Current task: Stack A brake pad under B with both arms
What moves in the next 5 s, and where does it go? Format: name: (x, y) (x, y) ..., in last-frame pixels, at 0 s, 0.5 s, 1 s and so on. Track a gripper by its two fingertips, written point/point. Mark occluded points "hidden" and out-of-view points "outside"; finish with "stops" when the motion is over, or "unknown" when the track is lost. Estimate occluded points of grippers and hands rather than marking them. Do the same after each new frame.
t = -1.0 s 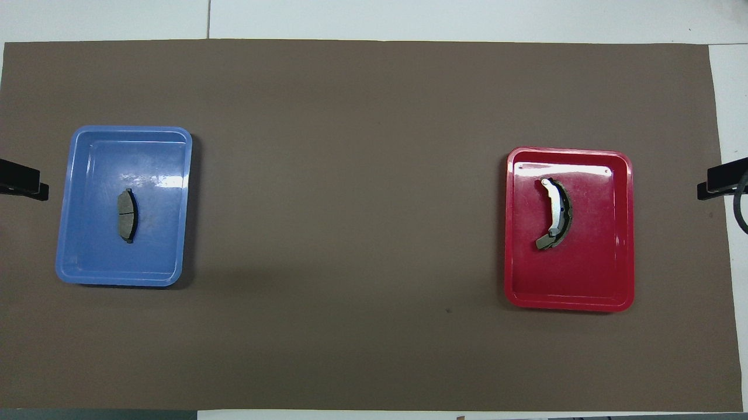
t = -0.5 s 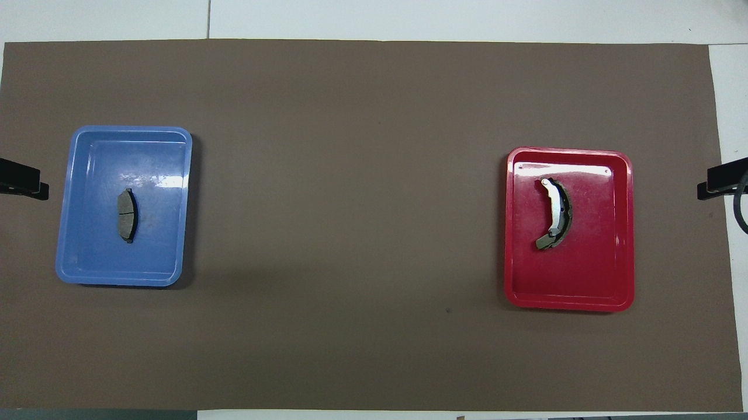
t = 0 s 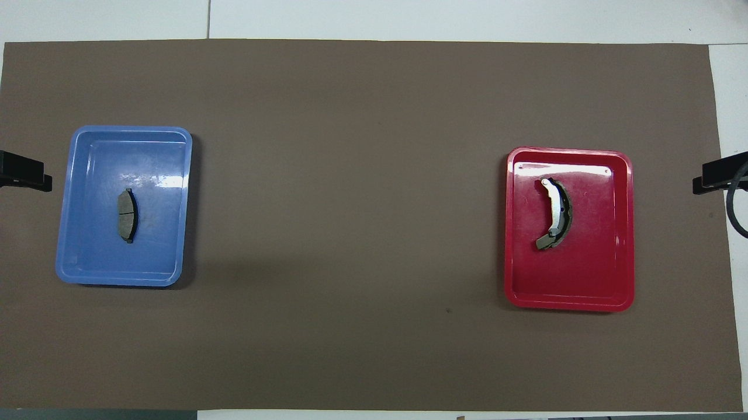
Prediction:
small dark grey brake pad: (127, 216) (127, 216) (127, 216) (127, 216) (125, 213) (190, 199) (290, 213) (309, 217) (317, 218) stops
curved brake shoe with white lever: (554, 213) (554, 213) (554, 213) (554, 213) (554, 213) (554, 213) (554, 213) (561, 203) (555, 187) (484, 183) hidden
robot's left gripper: (39, 182)/outside (91, 178)/(39, 183) (127, 196)/(86, 200) (139, 209)/(112, 212) (130, 206)/(112, 208) (201, 192)/(181, 193) (296, 205)/(278, 206) (323, 213)/(306, 213) (329, 205)/(293, 206) (230, 178)/(183, 183) (88, 171)/(31, 176)
robot's right gripper: outside/(701, 186) (706, 182)/(646, 179) (630, 195)/(582, 193) (581, 201)/(540, 201) (575, 206)/(537, 206) (572, 209)/(541, 209) (566, 211)/(547, 212) (573, 208)/(554, 209) (571, 184)/(551, 185) (522, 177)/(502, 179) (394, 185)/(373, 185)

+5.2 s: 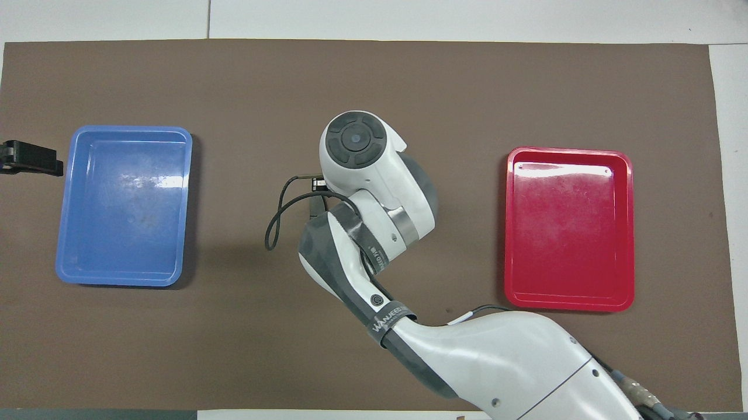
robot's left gripper: (48, 167)/outside (44, 174)/outside (28, 178)/outside (21, 181)/outside (23, 181)/outside (31, 183)/outside stops
robot's right gripper: (361, 192)/(341, 192) (329, 214)/(310, 214) (338, 208)/(319, 207) (333, 216)/(314, 216) (330, 220)/(311, 220) (342, 215)/(305, 215) (428, 157)/(381, 154) (595, 145)/(539, 142) outside/(694, 172) outside/(717, 194) outside/(710, 201)

